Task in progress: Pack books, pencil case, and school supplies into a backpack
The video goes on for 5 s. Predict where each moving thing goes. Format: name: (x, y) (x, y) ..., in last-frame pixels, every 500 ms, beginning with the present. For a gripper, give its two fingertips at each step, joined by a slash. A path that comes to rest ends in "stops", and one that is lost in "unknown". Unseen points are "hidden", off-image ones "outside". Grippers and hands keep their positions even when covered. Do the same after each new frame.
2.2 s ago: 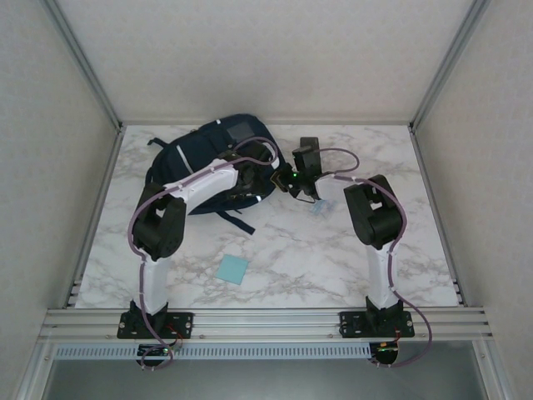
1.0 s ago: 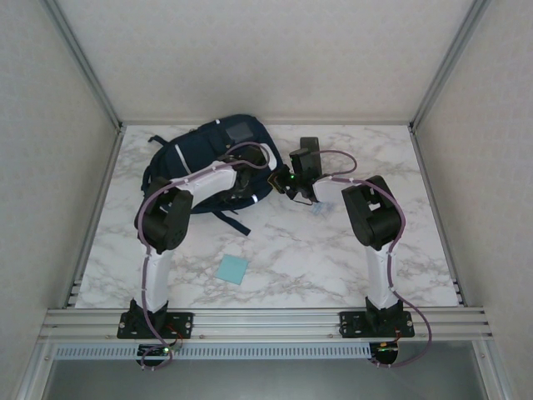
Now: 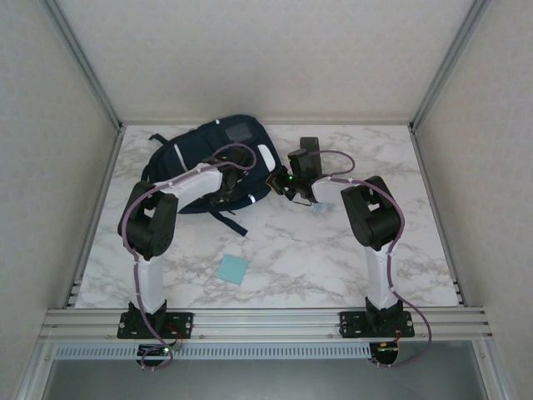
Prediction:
navy backpack: (211, 165) (211, 165) (211, 165) (211, 165) (211, 165) (211, 165) (216, 166) (222, 167) (224, 170) stops
left gripper: (222, 200)/(226, 200) (223, 204)/(228, 204) (225, 208)/(230, 208) (228, 206)/(233, 206) (224, 203)/(228, 203) (211, 202)/(215, 202) (210, 199)/(220, 200) (210, 196)/(225, 197) (218, 193)/(233, 195) (223, 199)/(229, 200) (210, 205)/(215, 206)
right gripper: (266, 180)/(269, 184) (266, 180)/(269, 184) (266, 180)/(269, 184) (266, 180)/(269, 184) (266, 180)/(269, 184) (266, 180)/(269, 184) (272, 176)/(280, 185) (277, 172)/(291, 185) (257, 178)/(264, 186) (251, 182)/(254, 186) (254, 177)/(257, 181)

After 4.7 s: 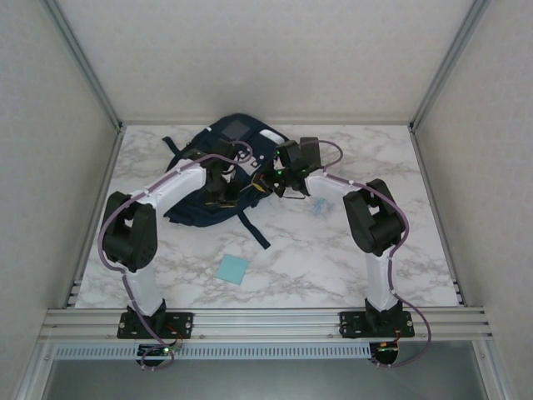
navy backpack: (225, 171) (226, 168) (229, 167) (233, 167) (235, 167) (236, 168) (239, 170) (242, 174) stops
left gripper: (217, 205)/(222, 206) (206, 204)/(211, 206) (197, 205)/(202, 206) (198, 202)/(203, 203) (202, 202)/(207, 203) (208, 205)/(213, 206) (198, 205)/(203, 207) (198, 209)/(203, 211) (202, 210)/(206, 212) (196, 191)/(201, 193) (187, 177)/(192, 178)
right gripper: (252, 182)/(255, 186) (256, 174)/(258, 179) (262, 168)/(265, 172) (270, 166)/(281, 175) (243, 181)/(255, 196) (240, 192)/(246, 199) (254, 190)/(257, 194) (271, 187)/(274, 190) (285, 184)/(289, 186) (286, 180)/(290, 182) (286, 179)/(290, 181)

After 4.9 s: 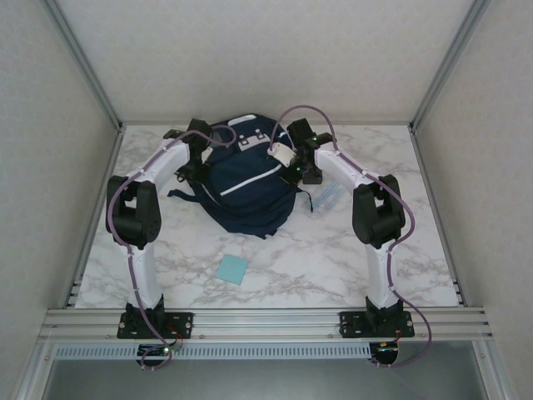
dark brown pencil case: (311, 160) (311, 160) (311, 160) (311, 160) (311, 160) (311, 160) (312, 161) (314, 163) (321, 167) (332, 175) (343, 182)
left gripper: (191, 180)/(195, 182) (178, 168)/(182, 169) (192, 176)/(200, 173) (217, 191)/(229, 184) (230, 196)/(244, 193) (235, 198)/(249, 199) (239, 199)/(253, 202) (244, 200)/(257, 204) (249, 196)/(260, 199) (255, 186)/(263, 187) (260, 177)/(266, 176)
right gripper: (285, 179)/(289, 182) (290, 178)/(294, 180) (282, 172)/(288, 181) (288, 160)/(293, 174) (297, 154)/(310, 165) (297, 156)/(323, 161) (299, 161)/(326, 165) (301, 167)/(329, 169) (308, 171)/(331, 175) (320, 176)/(334, 182) (332, 180)/(337, 190)

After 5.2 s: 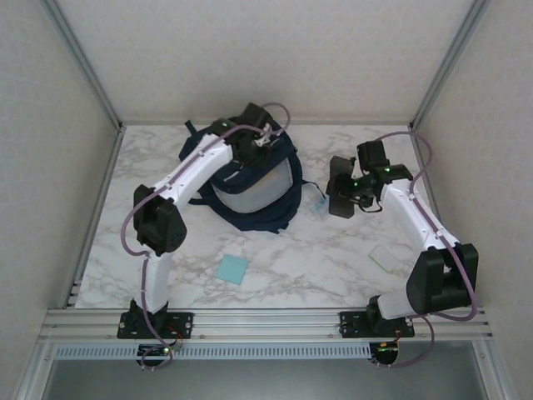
dark brown pencil case: (341, 187) (298, 182) (268, 176) (262, 175) (255, 173) stops
left gripper: (259, 162)/(264, 161) (255, 156)/(259, 154) (254, 153)/(258, 151) (252, 152)/(256, 149) (250, 151)/(254, 148) (248, 155)/(253, 152) stops
right gripper: (331, 182)/(334, 193) (288, 178)/(294, 189) (263, 173)/(272, 183) (273, 172)/(279, 183) (283, 171)/(286, 182) (300, 181)/(320, 198) (314, 188)/(346, 210) (320, 194)/(344, 209) (326, 198)/(342, 208) (323, 195)/(351, 209) (327, 185)/(360, 200)

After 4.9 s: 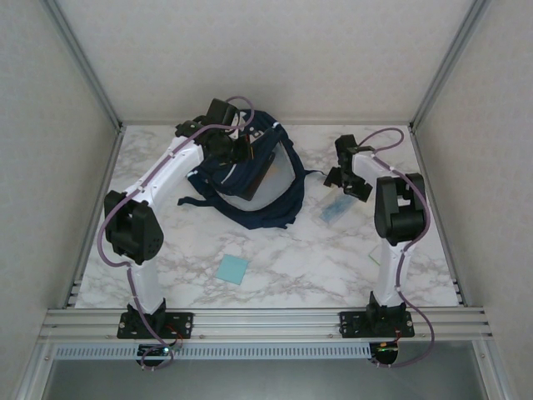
clear packet of blue pens: (339, 205) (339, 205) (342, 208) (329, 200) (285, 187) (271, 185) (267, 187) (263, 186) (259, 185) (257, 185) hidden
right gripper: (326, 184)/(361, 201) (331, 188)/(356, 198) (342, 190)/(352, 195) (331, 177)/(336, 181) (288, 163)/(292, 168) (274, 162)/(284, 172) (269, 165)/(287, 181) (266, 166)/(287, 184) (264, 166)/(282, 182) (260, 172)/(269, 181) (261, 167)/(269, 176)

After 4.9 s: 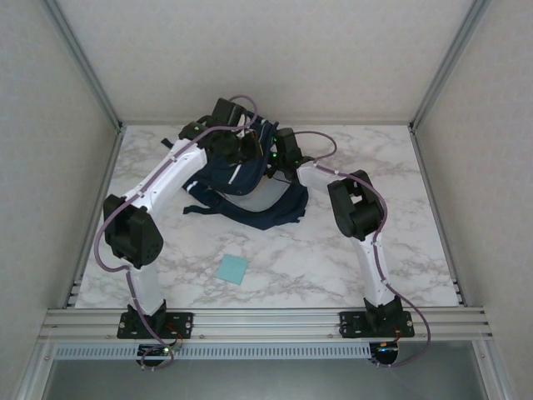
navy backpack: (245, 172) (250, 180) (252, 182) (252, 182) (251, 180) (252, 174) stops
left gripper: (257, 156)/(261, 153) (257, 147)/(261, 144) (238, 157)/(246, 151) (215, 173)/(227, 161) (204, 190)/(219, 173) (204, 194)/(217, 179) (208, 190)/(219, 177) (214, 190)/(224, 177) stops
right gripper: (259, 169)/(266, 176) (272, 159)/(280, 176) (282, 177)/(297, 195) (293, 203)/(314, 219) (291, 208)/(313, 226) (288, 192)/(307, 208) (282, 174)/(292, 187) (248, 183)/(257, 196) (226, 191)/(237, 205) (228, 194)/(235, 203) (238, 203)/(243, 210)

